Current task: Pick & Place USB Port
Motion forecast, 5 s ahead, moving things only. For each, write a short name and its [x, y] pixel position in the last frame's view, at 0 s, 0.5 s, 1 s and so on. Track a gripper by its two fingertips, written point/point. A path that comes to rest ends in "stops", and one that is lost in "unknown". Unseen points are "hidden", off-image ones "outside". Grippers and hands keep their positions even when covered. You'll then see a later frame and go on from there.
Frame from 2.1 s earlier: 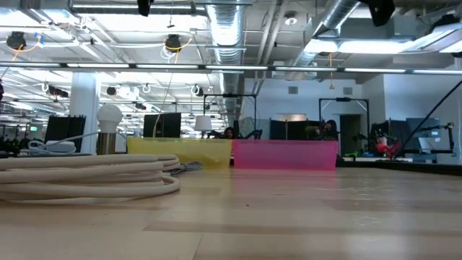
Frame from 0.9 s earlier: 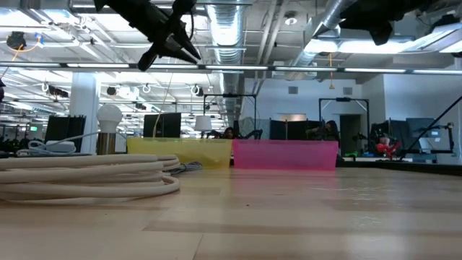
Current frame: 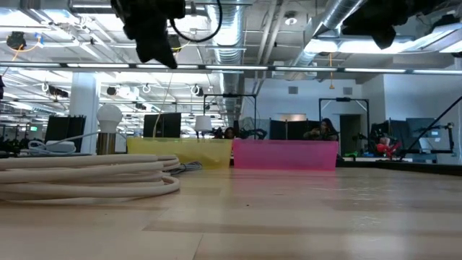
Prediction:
coiled beige cable: [128, 166] [128, 166] [128, 166] [127, 165] [123, 163] [119, 161] [136, 138] [185, 84] [191, 76] [185, 81] [183, 96]
robot's left gripper: [174, 69]/[174, 68] [150, 104]/[148, 102] [137, 126]/[135, 126] [127, 145]/[125, 147] [113, 163]/[114, 166] [114, 169]/[116, 170] [128, 161]/[129, 161] [182, 104]/[183, 103] [200, 66]/[202, 66] [179, 80]/[181, 80] [169, 90]/[171, 90]

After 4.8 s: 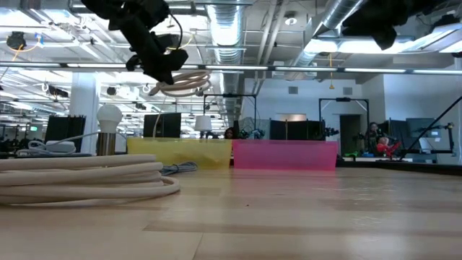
coiled beige cable: [182, 84] [183, 112] [183, 133] [183, 150] stops
robot's left gripper: [170, 85]/[172, 85] [172, 116]/[174, 116] [172, 132]/[175, 132] [179, 127]/[188, 125] [195, 50]/[198, 46] [203, 6]/outside [212, 8]/[214, 0] outside [209, 36]/[209, 36] [188, 92]/[188, 92] [177, 124]/[189, 122]

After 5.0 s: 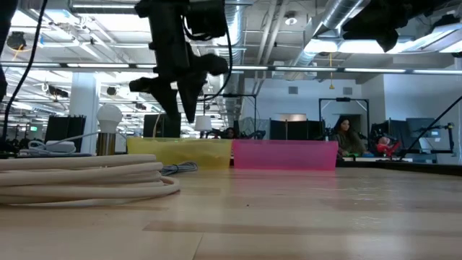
bundled gray USB cable: [176, 169] [176, 169] [176, 169] [176, 170] [180, 169] [183, 111] [200, 101] [217, 90] [235, 87] [248, 108] [252, 113]
robot's left gripper: [177, 124]/[189, 122] [171, 154]/[190, 155] [185, 159]/[204, 158] [175, 175]/[194, 174] [187, 174]/[187, 174] [201, 109]/[201, 109] [196, 48]/[196, 48] [220, 65]/[220, 65] [246, 74]/[246, 74] [253, 102]/[253, 102] [259, 105]/[259, 105]

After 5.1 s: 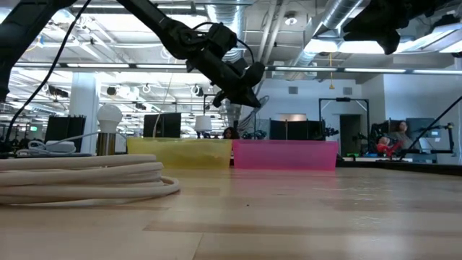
bundled gray USB cable: [253, 113] [254, 113] [255, 130] [258, 157] stops
coiled beige cable: [81, 180] [81, 180] [81, 180] [81, 180] [81, 180] [81, 180] [81, 180] [81, 180] [81, 180] [81, 180] [85, 169]
robot's left gripper: [259, 105]/[259, 105] [260, 106]/[260, 106] [259, 107]/[261, 106] [266, 98]/[266, 98] [252, 24]/[252, 24] outside [142, 8]/outside [111, 88]/[99, 75] [128, 140]/[120, 138] [116, 180]/[107, 182] [109, 189]/[106, 190]

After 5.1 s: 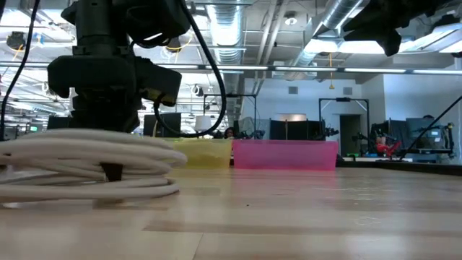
coiled beige cable: [86, 166] [168, 36] [203, 40] [197, 91] [199, 123] [198, 137] [198, 141] stops
robot's left gripper: [113, 183]/[110, 183] [173, 69]/[175, 65] [191, 52]/[194, 50] [183, 96]/[185, 96] [181, 129]/[184, 129] [178, 139]/[188, 137] [196, 91]/[204, 85] [191, 8]/outside outside outside outside
robot's right gripper: [343, 30]/[344, 38] [343, 30]/[344, 38] [343, 31]/[344, 38] [343, 31]/[344, 38] [345, 35]/[345, 42] [345, 36]/[346, 43] [347, 37]/[347, 44] [357, 5]/[355, 15] outside outside outside

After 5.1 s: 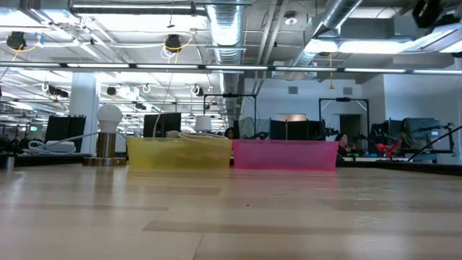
robot's left gripper: outside outside outside outside outside outside outside [115, 28]/[115, 28] [121, 65]/[121, 65] stops
robot's right gripper: outside outside outside outside outside outside/[400, 5] [394, 9]/[391, 19] [365, 50]/[363, 57] [356, 74]/[355, 80] stops

